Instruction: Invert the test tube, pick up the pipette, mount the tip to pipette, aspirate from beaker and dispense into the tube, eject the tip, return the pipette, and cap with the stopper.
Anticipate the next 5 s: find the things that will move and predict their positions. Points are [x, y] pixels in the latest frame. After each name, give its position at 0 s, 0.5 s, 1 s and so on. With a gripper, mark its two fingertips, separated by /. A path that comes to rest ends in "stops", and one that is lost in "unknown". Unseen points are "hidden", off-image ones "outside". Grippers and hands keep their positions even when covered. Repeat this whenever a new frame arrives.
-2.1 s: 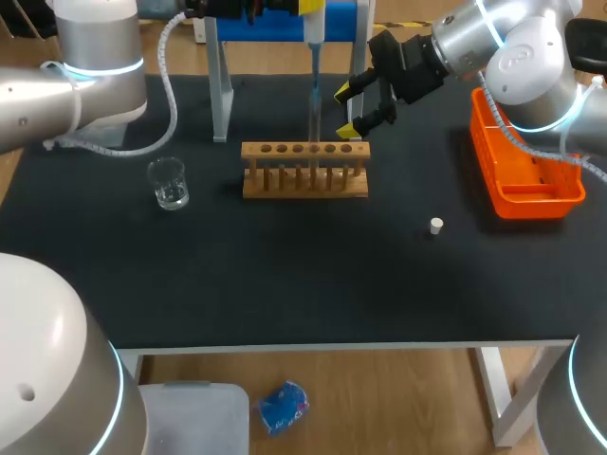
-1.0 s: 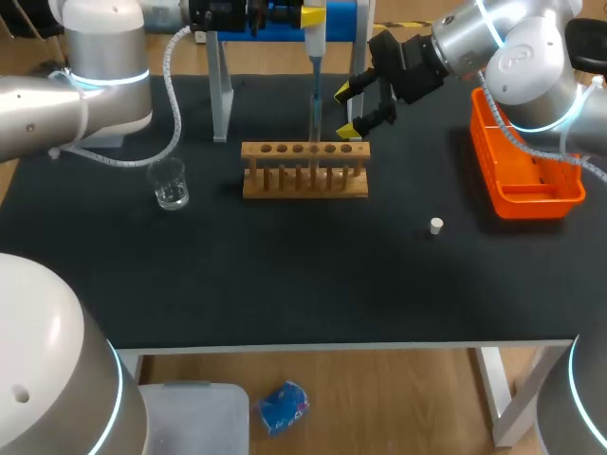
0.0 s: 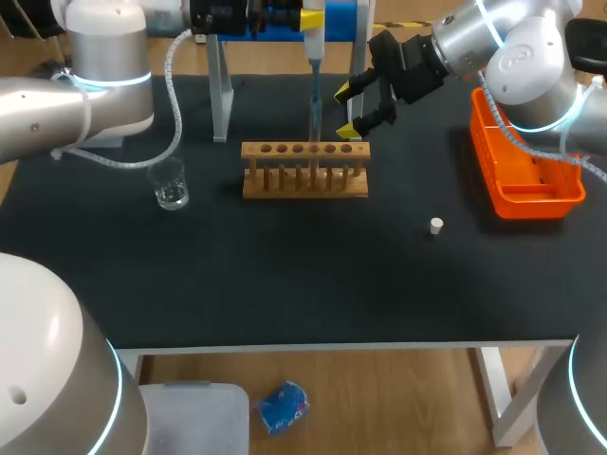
robot's right gripper: [336, 135]/[334, 104] [336, 135]/[334, 104] [336, 135]/[334, 104] [352, 119]/[348, 86] [369, 76]/[365, 38] [379, 24]/outside outside outside outside outside outside

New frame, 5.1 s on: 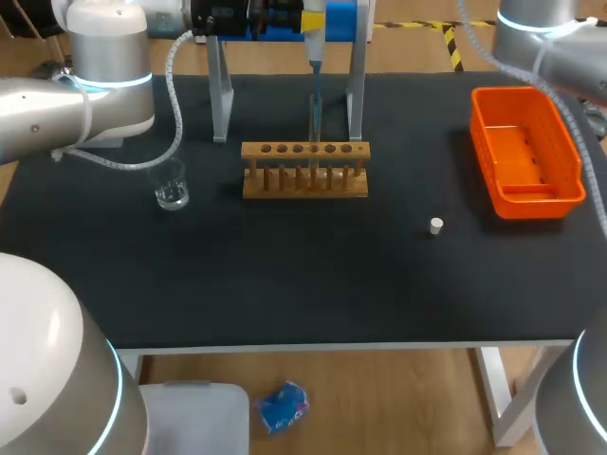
robot's right gripper: outside outside outside outside outside outside outside outside outside [397, 29]/outside [407, 125]/[394, 92]

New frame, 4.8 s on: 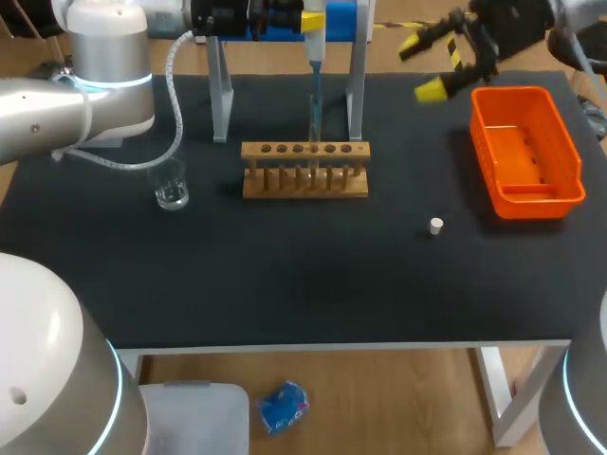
white pipette with blue tip: [315, 36] [315, 36] [315, 36] [315, 36] [315, 36] [315, 36] [317, 31] [318, 25] [320, 14] [328, 5] [340, 2]
robot's left gripper: [325, 8]/[325, 15] [325, 8]/[325, 15] [325, 8]/[325, 15] [325, 8]/[325, 15] [325, 8]/[325, 15] [325, 8]/[325, 15] [327, 4]/[327, 12] outside/[328, 5] outside outside outside
robot's right gripper: [412, 91]/[395, 56] [405, 130]/[392, 96] [398, 140]/[386, 105] [378, 141]/[368, 107] [355, 137]/[349, 104] [348, 142]/[345, 108] stops

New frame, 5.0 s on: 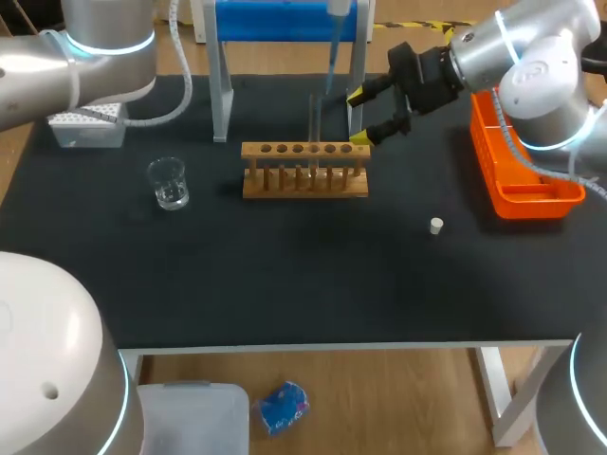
white pipette with blue tip: [340, 2] [345, 31] [350, 50] [351, 60] [354, 98] [356, 121] [355, 129] [354, 138] [353, 142] stops
robot's left gripper: outside outside [366, 16]/[366, 26] [367, 23]/[367, 34] [368, 69]/[369, 80] [370, 86]/[372, 97] [365, 99]/[368, 110] [364, 109]/[367, 120] [362, 112]/[365, 123] [362, 116]/[365, 127] [362, 117]/[365, 128]
robot's right gripper: [349, 141]/[346, 108] [360, 138]/[352, 101] [387, 147]/[376, 104] [387, 149]/[376, 107] [391, 165]/[381, 125] [391, 174]/[381, 133] [385, 173]/[376, 135] [366, 171]/[354, 133] [347, 166]/[334, 128] [342, 160]/[330, 127] [334, 153]/[326, 133]

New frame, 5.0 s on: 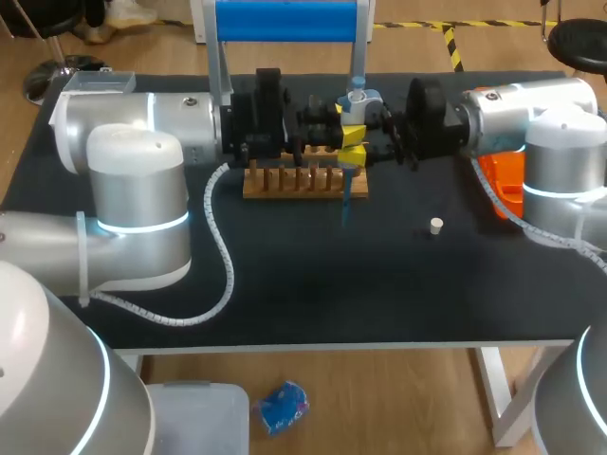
white pipette with blue tip: [352, 145] [350, 146] [349, 145] [354, 141] [382, 131] [444, 104] [506, 76] [556, 69] [579, 71] [575, 70] [573, 69]
robot's left gripper: [362, 117]/[365, 128] [360, 120]/[364, 130] [360, 118]/[364, 128] [354, 107]/[365, 134] [335, 101]/[353, 136] stops
robot's right gripper: [334, 153]/[326, 133] [333, 152]/[327, 136] [333, 151]/[329, 141] [334, 146]/[331, 136] [362, 138]/[358, 128] [422, 104]/[418, 94] [486, 71]/[484, 61] [540, 74]/[538, 64] [569, 74]/[567, 65] [557, 71]/[554, 63] [558, 71]/[554, 62]

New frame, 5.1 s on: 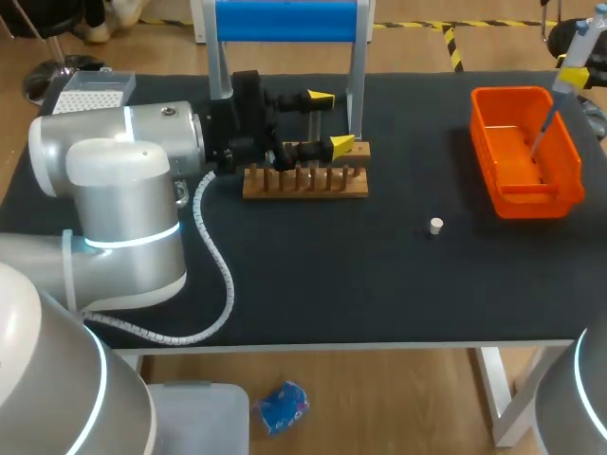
robot's left gripper: [335, 101]/[353, 136] [358, 63]/[381, 104] [439, 24]/[460, 62] [468, 20]/[490, 56] [488, 29]/[504, 52] [530, 23]/[530, 24] [562, 12]/[562, 12] [570, 6]/[570, 6] [587, 7]/[587, 8] [598, 10]/[598, 10] [595, 13]/[595, 13]

